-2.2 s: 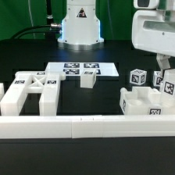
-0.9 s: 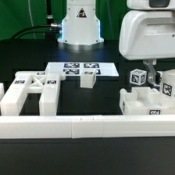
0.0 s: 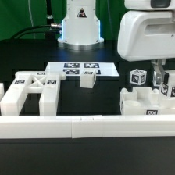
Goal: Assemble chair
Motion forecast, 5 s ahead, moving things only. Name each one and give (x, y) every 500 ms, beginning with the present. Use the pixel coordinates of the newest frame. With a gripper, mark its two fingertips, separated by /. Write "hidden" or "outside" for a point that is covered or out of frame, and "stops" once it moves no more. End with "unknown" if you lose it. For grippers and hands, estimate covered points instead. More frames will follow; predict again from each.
white chair seat: (148, 104) (142, 102) (137, 103) (134, 103) stops
white chair leg: (170, 90) (164, 90) (156, 91) (151, 92) stops
gripper: (166, 81)/outside (156, 80)/(173, 82) (145, 78)/(160, 82) (113, 54)/(149, 57) (105, 53)/(141, 56) (56, 65)/(90, 66) (51, 70)/(83, 73) (66, 70)/(95, 72) (73, 70)/(100, 71) (75, 70)/(102, 71) (74, 73)/(100, 75)

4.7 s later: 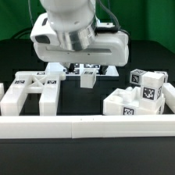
white chair leg: (151, 92) (151, 92) (151, 92) (151, 92) (151, 92) (151, 92) (151, 92) (151, 92) (151, 92) (152, 91) (155, 90)
white chair leg: (88, 78) (88, 78) (88, 78) (88, 78) (93, 66) (94, 66) (101, 60) (107, 59) (104, 65) (105, 71) (119, 77)
gripper: (74, 71)/(100, 73) (76, 75)/(102, 76) (75, 78)/(101, 79) (82, 79)/(93, 79) (88, 65)/(100, 65) (88, 66)/(101, 66) (94, 61)/(108, 60) (99, 57)/(115, 56) (98, 59)/(114, 59) (96, 61)/(112, 61) (112, 67)/(128, 67)

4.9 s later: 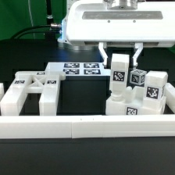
white chair seat: (136, 103) (136, 102) (135, 102) (135, 101) (135, 101) (135, 101) (135, 101) (135, 101) (138, 101) (143, 100) (145, 99)
white chair leg: (155, 91) (155, 90) (155, 89) (155, 88) (155, 88) (155, 88) (155, 88) (155, 88) (158, 87) (163, 85) (165, 84)
white chair leg: (119, 77) (119, 78) (119, 79) (119, 80) (119, 80) (119, 80) (119, 80) (118, 80) (121, 79) (127, 79) (129, 79)
gripper: (112, 67)/(128, 67) (113, 73)/(129, 74) (113, 74)/(129, 74) (103, 62)/(138, 62) (97, 57)/(134, 57) (96, 64)/(131, 62) (99, 65)/(133, 64) (110, 69)/(125, 68) (115, 68)/(129, 69) (122, 67)/(132, 70) (118, 66)/(140, 72)

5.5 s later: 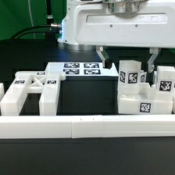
gripper: (112, 67)/(144, 70) (111, 70)/(146, 69) (120, 71)/(135, 70) (120, 70)/(135, 71) (125, 70)/(135, 73) (124, 69)/(139, 74) (118, 68)/(149, 72) (115, 70)/(150, 70) (114, 72)/(147, 69) (123, 71)/(138, 70) (123, 70)/(138, 71)

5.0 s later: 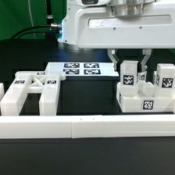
gripper: (123, 70)/(138, 71) (126, 70)/(137, 73) (124, 69)/(140, 75) (119, 69)/(149, 73) (119, 71)/(153, 71) (115, 72)/(149, 70) (117, 73)/(143, 70) (123, 72)/(137, 71) (123, 71)/(136, 73) (125, 71)/(134, 74) (118, 69)/(143, 76)

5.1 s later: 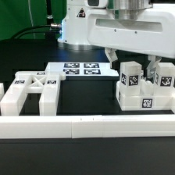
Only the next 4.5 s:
gripper: (119, 69)/(146, 75) (113, 72)/(146, 74) (112, 74)/(145, 72) (116, 74)/(136, 72) (119, 74)/(134, 73) (120, 73)/(134, 75) (123, 72)/(133, 76) (116, 70)/(141, 76) (110, 72)/(145, 72) (111, 74)/(143, 71)

